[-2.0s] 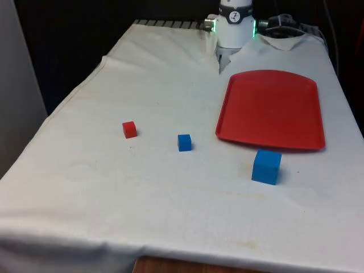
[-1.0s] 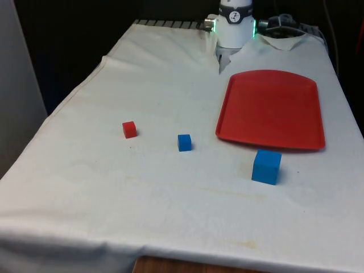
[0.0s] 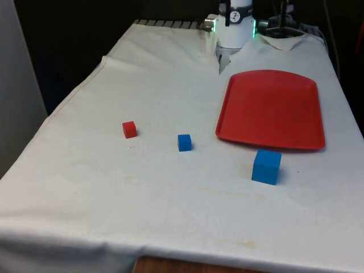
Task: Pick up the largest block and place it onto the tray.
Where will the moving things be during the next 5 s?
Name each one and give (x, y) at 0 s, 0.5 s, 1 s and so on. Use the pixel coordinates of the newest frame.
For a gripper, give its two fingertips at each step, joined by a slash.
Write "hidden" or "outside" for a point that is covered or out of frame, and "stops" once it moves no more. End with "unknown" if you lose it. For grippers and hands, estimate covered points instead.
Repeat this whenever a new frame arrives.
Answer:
large blue block: (266, 167) (266, 167) (266, 167) (266, 167) (266, 167) (266, 167) (266, 167) (267, 166) (267, 164) (270, 153) (274, 135)
black gripper: (227, 25)/(283, 27) (237, 53)/(293, 54) (250, 84)/(306, 86) (256, 107)/(309, 111) (250, 125)/(300, 131) (246, 140)/(294, 147) (243, 154)/(289, 161) (246, 158)/(286, 165) (251, 160)/(283, 166) (255, 150)/(286, 155) (258, 133)/(289, 138)

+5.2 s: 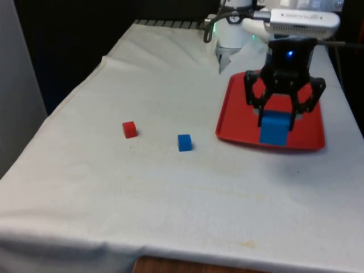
large blue block: (275, 128) (277, 109) (275, 108) (276, 104) (276, 100) (277, 94) (278, 88) (278, 83) (276, 81) (272, 84) (266, 98)
black gripper: (259, 126)/(291, 130) (261, 107)/(293, 111) (260, 106)/(291, 110) (261, 103)/(291, 106) (261, 99)/(291, 102) (262, 94)/(292, 96) (264, 88)/(292, 89) (264, 83)/(291, 84) (262, 82)/(289, 82) (259, 85)/(284, 85) (254, 97)/(278, 99)

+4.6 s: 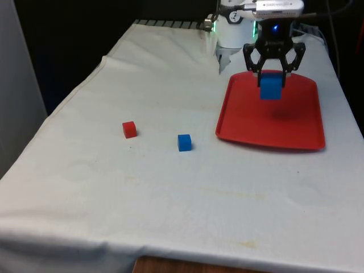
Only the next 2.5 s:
large blue block: (271, 86) (264, 101) (262, 109) stops
black gripper: (259, 86)/(283, 87) (253, 100)/(276, 102) (250, 107)/(273, 110) (250, 100)/(279, 101) (249, 92)/(285, 93) (249, 87)/(289, 88)

